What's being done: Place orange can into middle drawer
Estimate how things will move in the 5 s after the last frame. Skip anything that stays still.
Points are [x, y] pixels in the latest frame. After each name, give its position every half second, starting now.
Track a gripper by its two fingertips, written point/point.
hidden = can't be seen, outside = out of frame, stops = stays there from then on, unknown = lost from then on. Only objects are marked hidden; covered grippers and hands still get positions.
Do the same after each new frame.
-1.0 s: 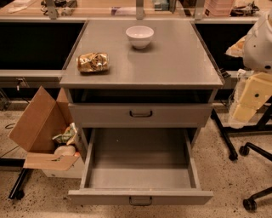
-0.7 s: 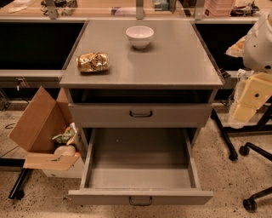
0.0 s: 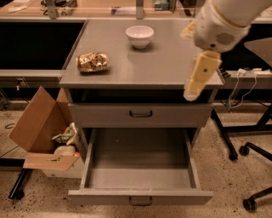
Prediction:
crumpled orange can: [93, 63] [93, 63] [93, 63] [93, 63] [93, 63] [93, 63] [93, 63] [93, 63] [92, 63] [95, 63] [102, 71]
robot gripper: [190, 98]/[181, 35] [174, 93]/[167, 35] [160, 92]/[155, 37] [141, 86]/[137, 35] [128, 80]/[125, 33] [116, 77]/[115, 32] [105, 75]/[106, 35] [102, 75]/[104, 43] [99, 72]/[101, 54] [103, 73]/[104, 53] [113, 80]/[110, 60]

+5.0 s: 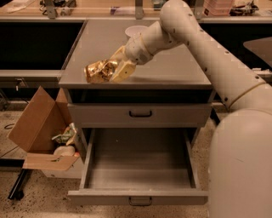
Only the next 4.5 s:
crumpled orange can: [102, 71] [104, 79] [102, 89] [98, 99] [97, 113] [104, 131] [119, 153] [127, 158] [131, 162] [134, 163]
robot gripper: [113, 80]/[110, 60] [116, 88]/[112, 67] [113, 99]/[110, 77] [108, 111]/[107, 88] [107, 125]/[107, 102] [112, 143]/[113, 121] [123, 164]/[128, 146] [130, 169]/[135, 153] [135, 172]/[140, 158] [137, 171]/[142, 159]

